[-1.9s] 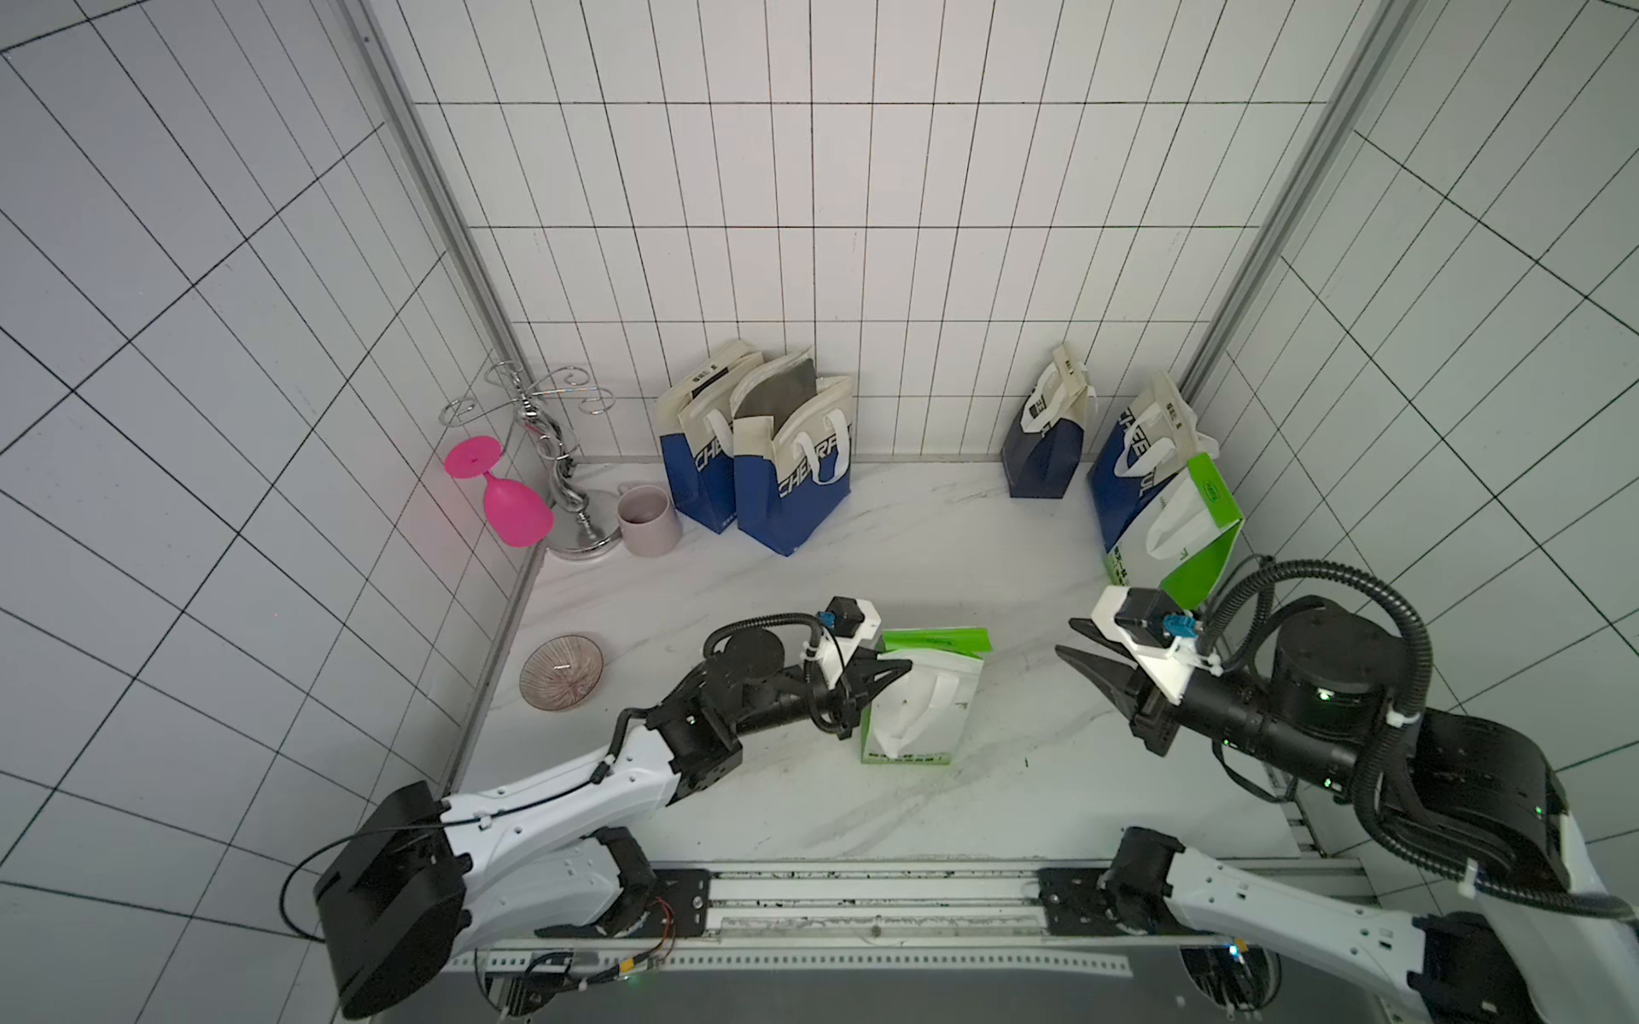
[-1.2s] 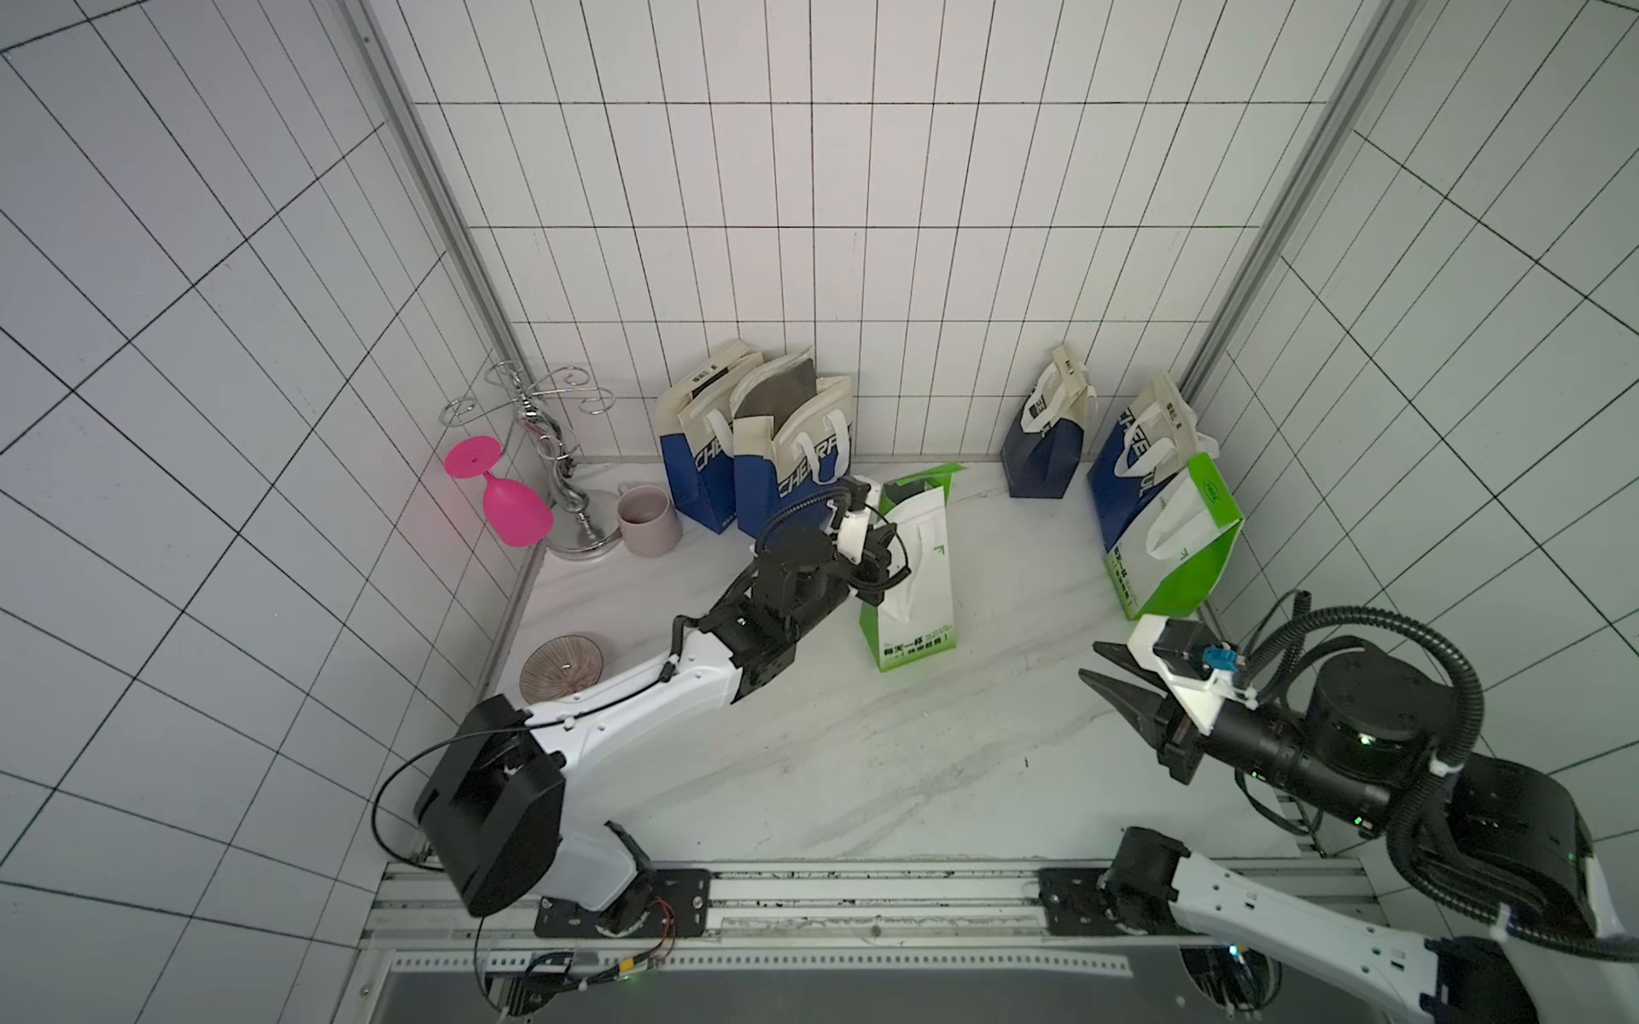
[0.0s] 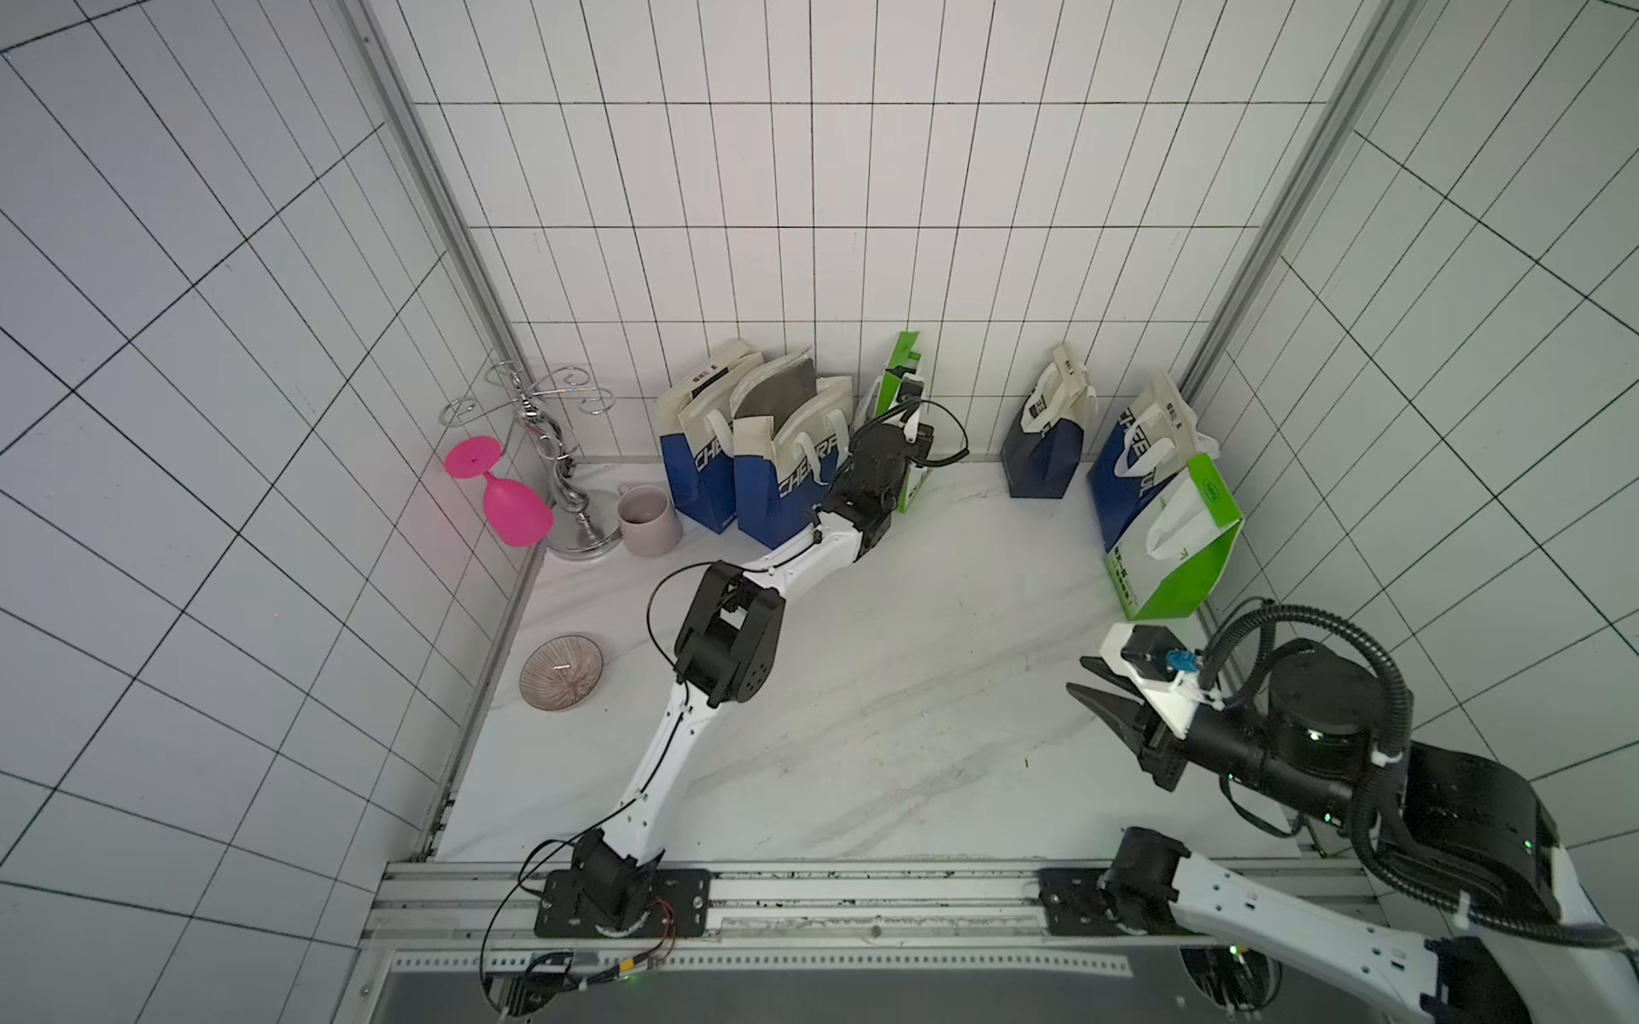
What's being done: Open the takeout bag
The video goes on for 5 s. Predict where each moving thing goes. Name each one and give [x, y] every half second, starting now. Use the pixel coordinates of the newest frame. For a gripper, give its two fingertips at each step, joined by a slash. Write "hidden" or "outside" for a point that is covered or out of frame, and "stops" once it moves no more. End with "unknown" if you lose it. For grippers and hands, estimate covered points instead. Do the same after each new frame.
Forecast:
navy and cream takeout bag: [1047, 428] [1047, 428] [1047, 428] [1047, 428] [1047, 428] [1047, 428] [1047, 428] [1028, 497] [989, 568] [939, 639] [926, 671]
robot's left gripper: [913, 399]/[914, 400] [889, 397]/[931, 413] [878, 459]/[937, 482] [804, 615]/[851, 639] [779, 658]/[824, 685] [779, 662]/[822, 688] [779, 662]/[821, 688] [776, 661]/[819, 688] [779, 657]/[823, 685] [796, 663]/[840, 694] [828, 659]/[869, 701]
robot's right gripper: [1064, 684]/[1077, 662] [1059, 681]/[1072, 660] [1027, 625]/[1047, 607] [1025, 507]/[1049, 505] [1052, 450]/[1078, 457] [1041, 414]/[1066, 422] [1052, 412]/[1052, 413] [1046, 465]/[1047, 465] [984, 572]/[984, 572] [938, 658]/[938, 658] [944, 667]/[958, 657]

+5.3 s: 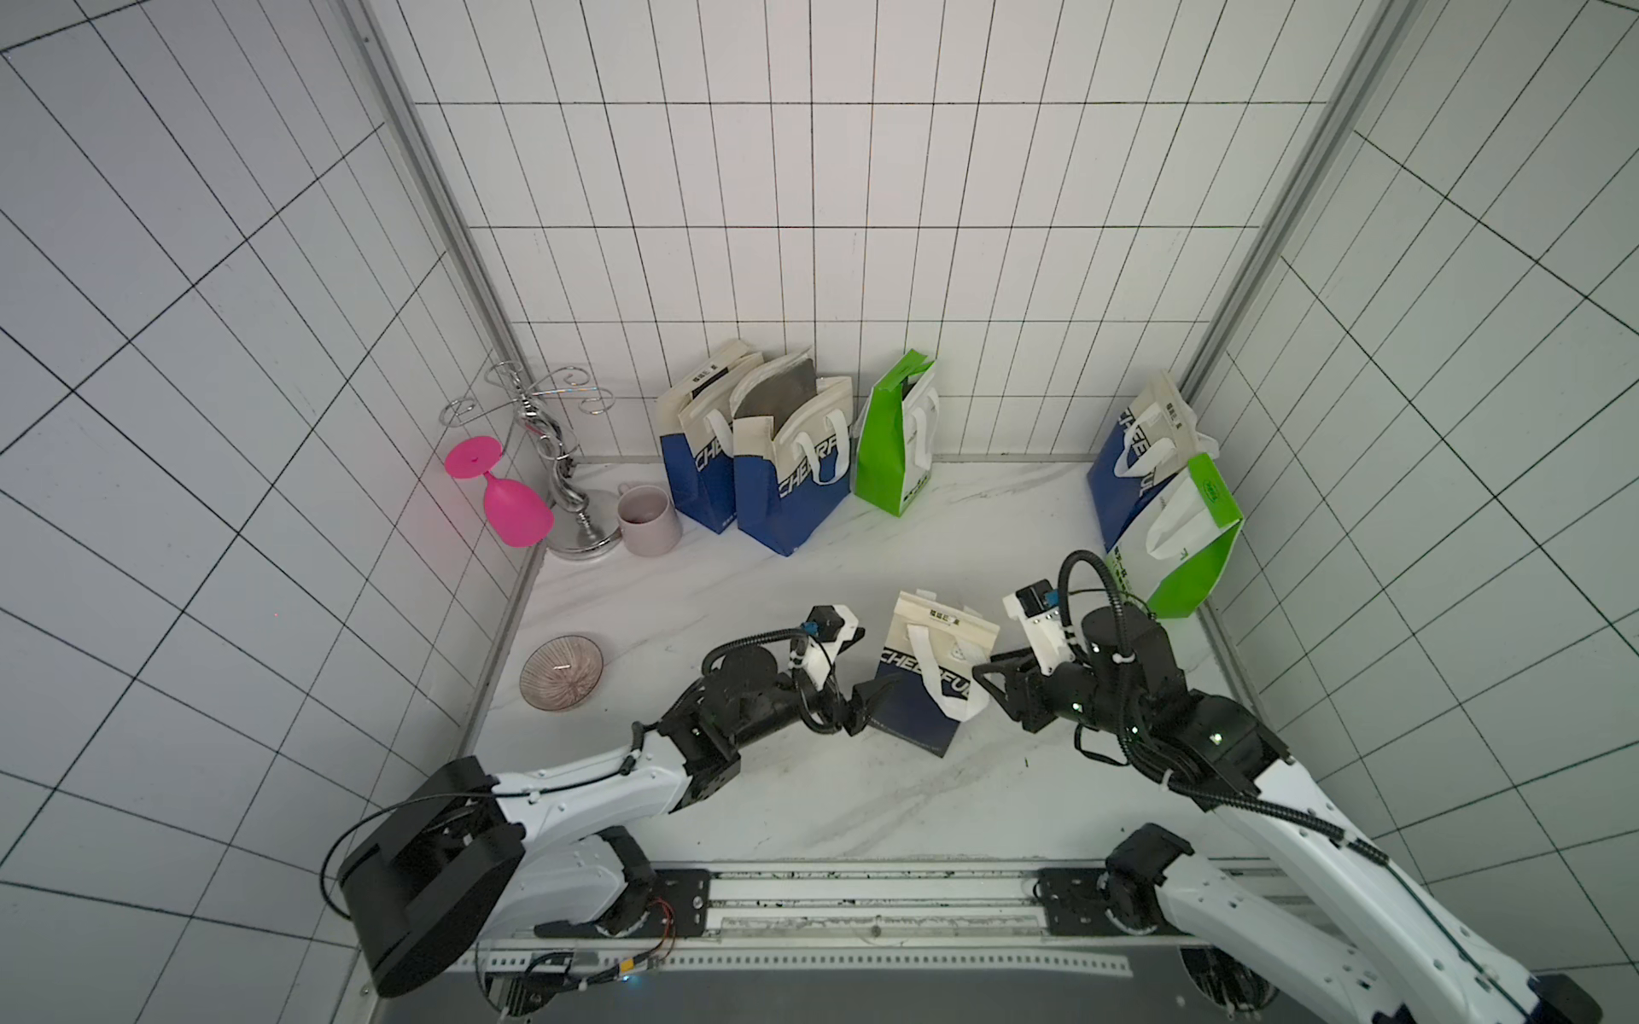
robot's left gripper: [863, 633]/[899, 677] [892, 632]/[913, 668] [905, 658]/[910, 669] [909, 677]/[909, 678] stops
robot's right gripper: [971, 673]/[988, 664] [996, 701]/[1014, 691] [994, 722]/[1009, 709] [995, 654]/[1005, 641] [931, 651]/[941, 621] [896, 669]/[901, 640] [896, 657]/[901, 632] [892, 659]/[897, 634] [893, 652]/[898, 627] [895, 636]/[901, 614] [897, 625]/[898, 620]

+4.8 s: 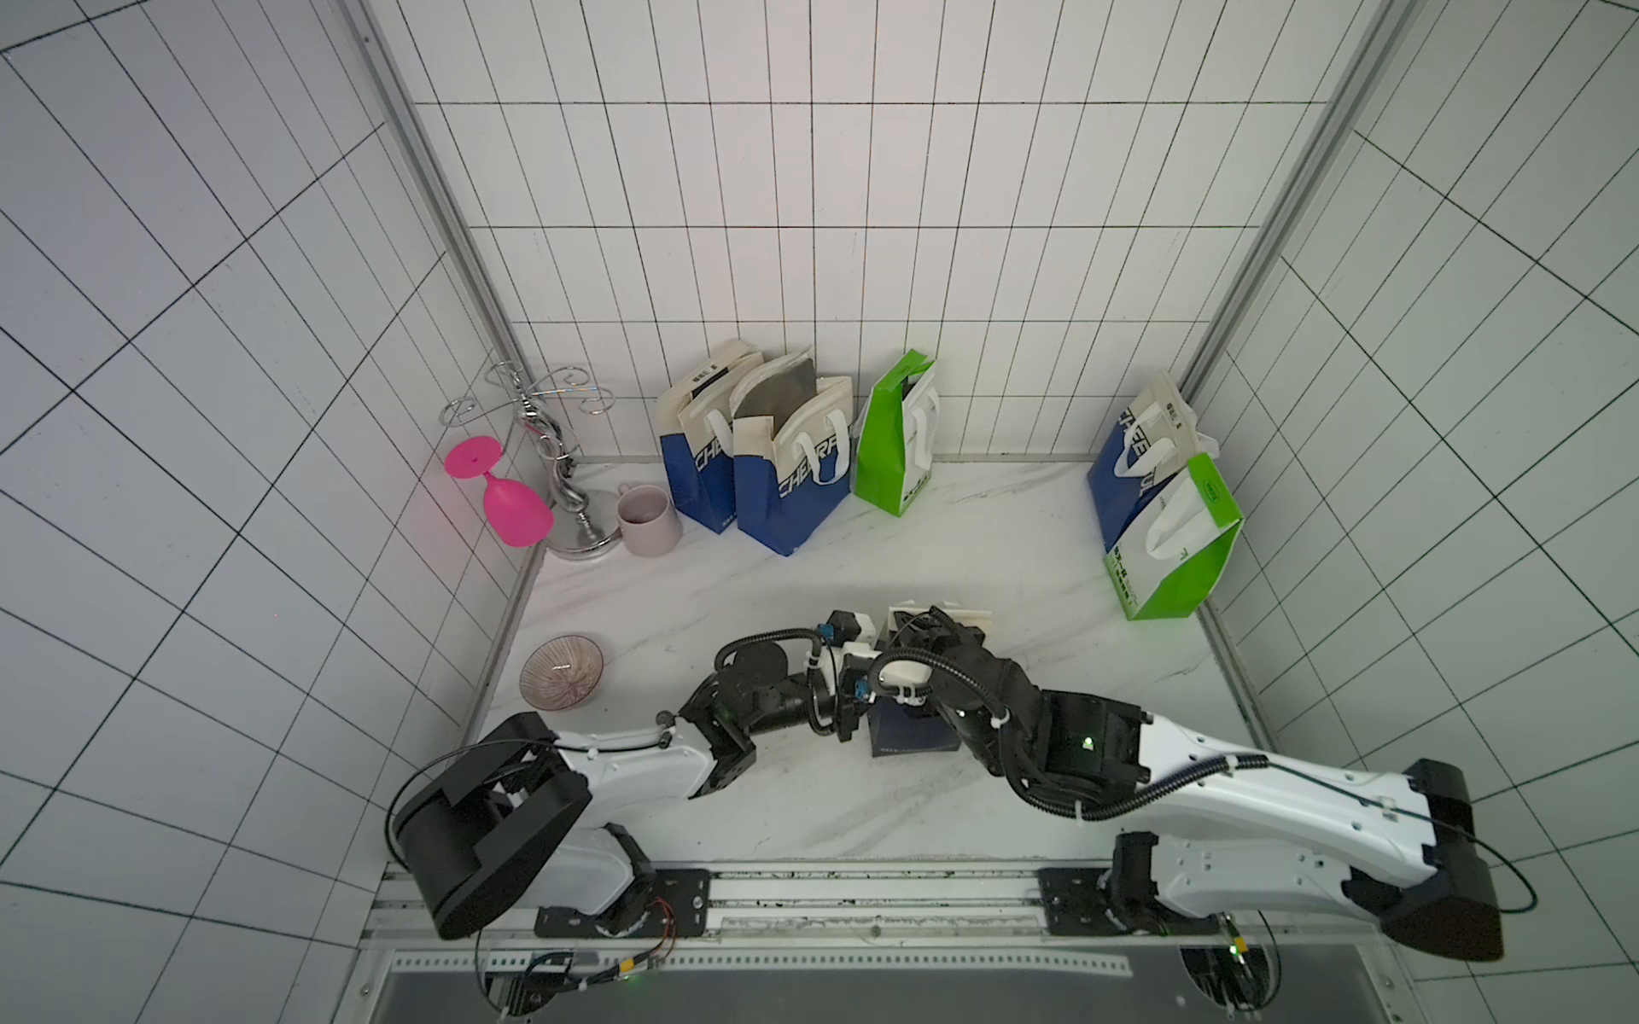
robot's right gripper: [896, 628]/[901, 615] [897, 624]/[897, 623] [912, 620]/[912, 620] [929, 603]/[930, 603] [933, 591]/[934, 591] [937, 623]/[950, 596] [906, 645]/[915, 619] [902, 642]/[911, 616] [902, 630]/[911, 605] [905, 615]/[908, 608] [910, 613]/[910, 613]

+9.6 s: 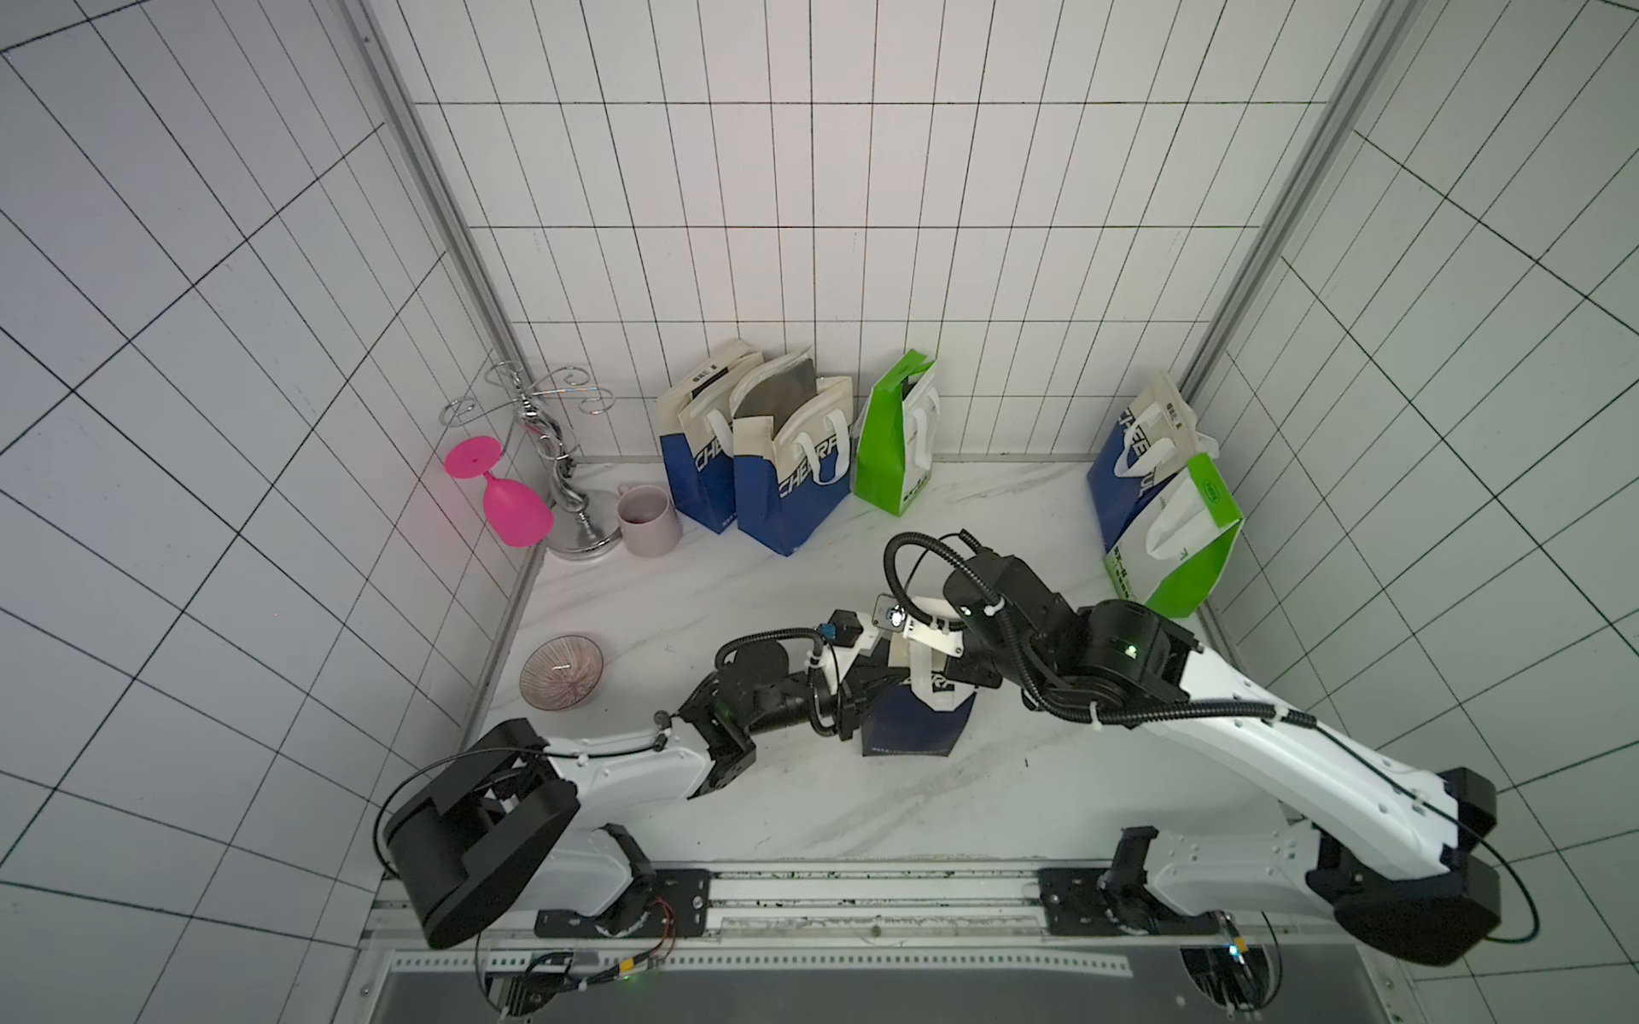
navy and cream takeout bag: [925, 678] [925, 677] [924, 675] [922, 670] [922, 668] [920, 664] [918, 655] [911, 604] [887, 532] [861, 503] [857, 507]
robot's left gripper: [907, 671]/[908, 672] [908, 670]/[908, 671] [908, 671]/[908, 672] [907, 670]/[908, 671] [904, 666]/[910, 677] [907, 638]/[926, 669] [924, 620]/[927, 625] [910, 559]/[911, 561] [872, 473]/[874, 474] [839, 447]/[841, 447] [811, 455]/[858, 476]
robot's right gripper: [939, 612]/[939, 612] [943, 603]/[943, 602] [942, 591]/[942, 591] [941, 589]/[942, 580] [950, 575]/[957, 555] [1020, 613]/[1035, 593] [1064, 652]/[1080, 632] [1077, 668]/[1092, 648] [1087, 678]/[1102, 657] [1080, 675]/[1095, 654] [1067, 676]/[1084, 654]

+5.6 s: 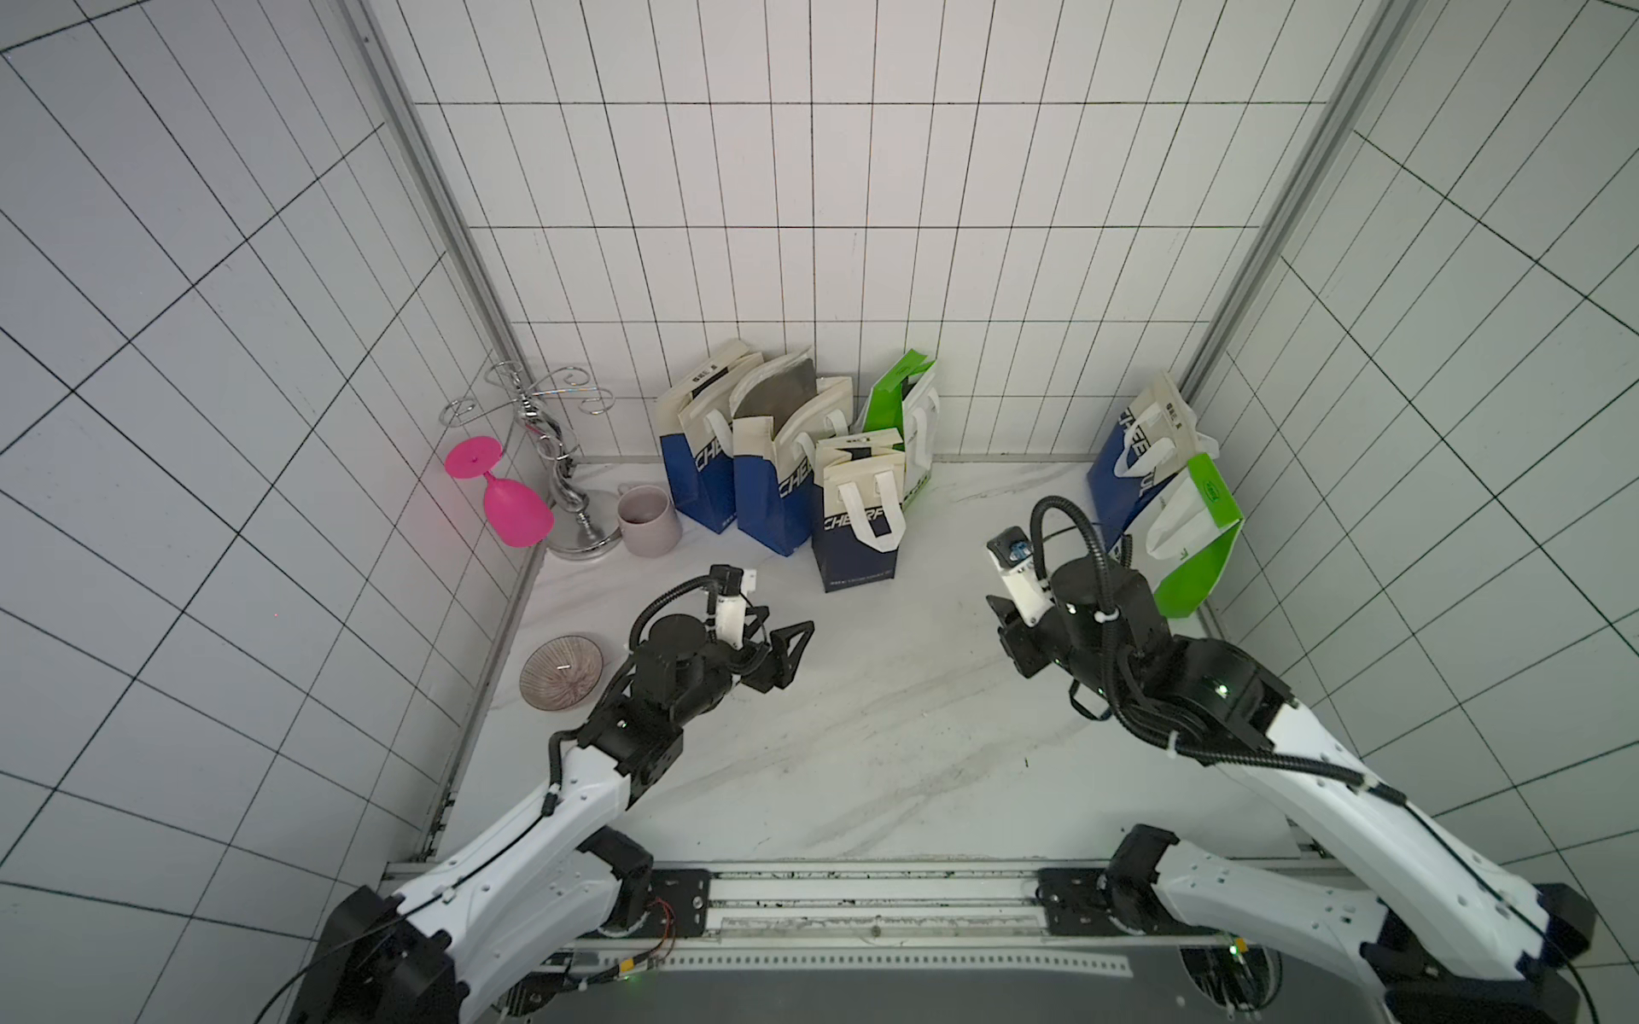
green and white takeout bag: [1173, 543] [1173, 543] [1173, 543] [1173, 543] [1173, 543] [1170, 540] [1136, 549] [1019, 598] [921, 672] [925, 689] [925, 691]
robot's left gripper: [769, 610]/[812, 625] [745, 646]/[787, 661] [744, 655]/[787, 671] [745, 657]/[788, 673] [745, 657]/[788, 673] [743, 656]/[787, 672] [742, 656]/[786, 671] [743, 652]/[786, 671] [796, 677]/[826, 709] [857, 666]/[883, 710] [892, 655]/[907, 687]
robot's right gripper: [991, 599]/[1011, 586] [1050, 449]/[1071, 449] [1154, 472]/[1185, 481] [1171, 536]/[1210, 553] [1185, 534]/[1221, 553] [1180, 528]/[1197, 537] [1162, 539]/[1162, 540] [1020, 578]/[1021, 578] [942, 673]/[942, 673] [948, 690]/[961, 679] [972, 707]/[986, 696]

